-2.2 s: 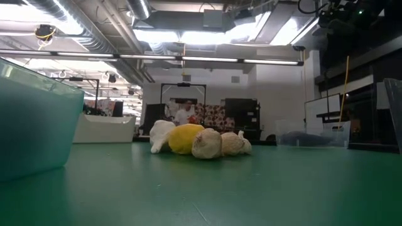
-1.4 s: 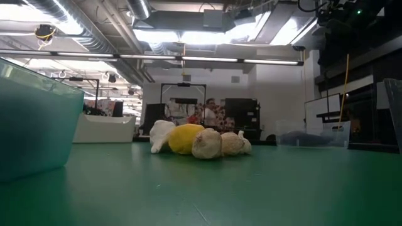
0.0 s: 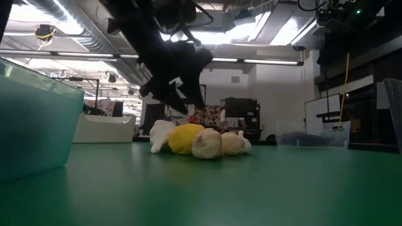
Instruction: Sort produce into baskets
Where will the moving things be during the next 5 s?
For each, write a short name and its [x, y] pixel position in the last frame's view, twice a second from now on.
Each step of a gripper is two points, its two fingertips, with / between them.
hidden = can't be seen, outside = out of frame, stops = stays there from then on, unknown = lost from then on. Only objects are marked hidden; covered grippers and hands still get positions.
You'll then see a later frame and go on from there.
small yellow lemon: hidden [182, 134] [179, 134] [194, 120] [243, 64] hidden hidden hidden hidden hidden hidden
robot's left gripper: [188, 113]/[203, 110] [186, 138]/[203, 136] [177, 142]/[189, 143] [189, 130]/[198, 131] [245, 75]/[255, 69] outside outside outside outside [186, 7]/outside [207, 68]/[202, 58]
robot's right gripper: [320, 68]/[326, 70] [320, 68]/[326, 70] [320, 68]/[326, 70] [321, 68]/[327, 71] [322, 69]/[328, 71] [321, 69]/[328, 72] [326, 71]/[332, 74] [325, 71]/[332, 75] [329, 81]/[335, 84] [329, 81]/[334, 84] [323, 78]/[329, 81]

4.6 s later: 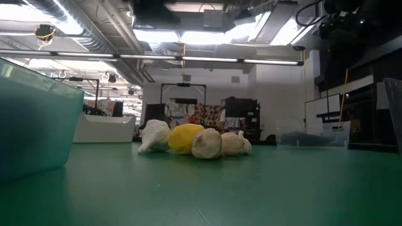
large yellow lemon: [187, 139] [187, 139] [187, 134] [186, 126] [218, 74] [266, 1] hidden hidden hidden hidden hidden
large white garlic bulb: [155, 136] [155, 136] [137, 136] [108, 136] [90, 136] stops
robot's left gripper: [180, 22]/[176, 2] [209, 95]/[204, 90] [192, 140]/[188, 142] [186, 144]/[183, 146] [231, 84]/[235, 75] outside outside outside outside outside [131, 55]/[123, 45]

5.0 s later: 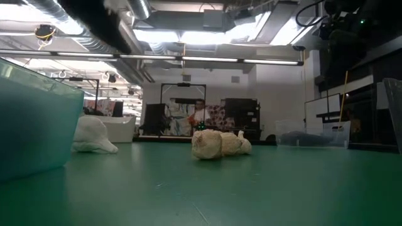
large white garlic bulb: [90, 136] [90, 136] [88, 135] [98, 123] [120, 88] [118, 80] [97, 98] [93, 103] [93, 105] stops
robot's left gripper: [131, 55]/[123, 45] [115, 122]/[109, 122] [101, 145]/[95, 147] [105, 143]/[101, 143] [142, 84]/[149, 79] [119, 74]/[131, 74] [91, 100]/[104, 102] [91, 107]/[103, 110] [92, 109]/[104, 112] stops

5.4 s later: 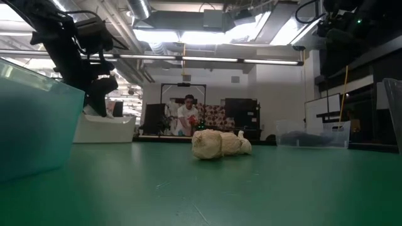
small white garlic bulb: [242, 145] [242, 145] [242, 145] [242, 145] [242, 145] [242, 145] [242, 145] [242, 145] [242, 145] [242, 145] [273, 147]
beige garlic bulb: [217, 140] [217, 140] [217, 140] [217, 140] [217, 140] [217, 140] [217, 140] [217, 140] [219, 140] [225, 140] [238, 140]
robot's left gripper: [94, 115]/[105, 116] [92, 115]/[109, 117] [91, 116]/[110, 117] [91, 112]/[110, 113] [81, 108]/[104, 111] [154, 67]/[166, 52] [177, 96]/[196, 89] [198, 118]/[222, 116] [190, 130]/[216, 130] [186, 149]/[212, 151] [191, 149]/[208, 151]

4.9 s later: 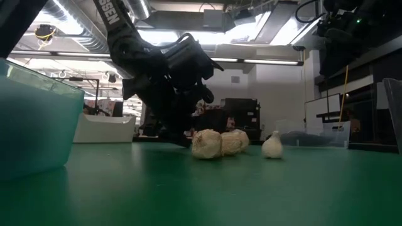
off-white garlic bulb: hidden [197, 130] [152, 90] [104, 67] [90, 102] [87, 110] hidden hidden hidden hidden hidden
robot's left gripper: [189, 149]/[209, 151] [197, 137]/[208, 137] [177, 83]/[186, 83] [103, 71]/[113, 73] [88, 105]/[99, 107] [82, 112]/[93, 115] [85, 112]/[102, 117] [153, 81]/[168, 77] [213, 67]/[224, 57] [236, 99]/[248, 94] [238, 123]/[251, 122]

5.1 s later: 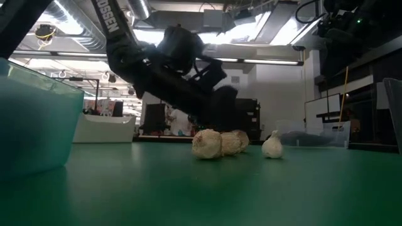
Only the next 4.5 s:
beige garlic bulb: [238, 140] [236, 140] [232, 139] [231, 111] [198, 85] [156, 61] [129, 64] [112, 84] [98, 100] hidden
robot's left gripper: [237, 128]/[250, 128] [234, 150]/[247, 151] [236, 149]/[244, 150] [241, 124]/[248, 121] [219, 55]/[225, 51] [160, 49]/[168, 48] [130, 76]/[138, 78] [102, 102]/[111, 104] [96, 105]/[104, 108] [90, 104]/[107, 111]

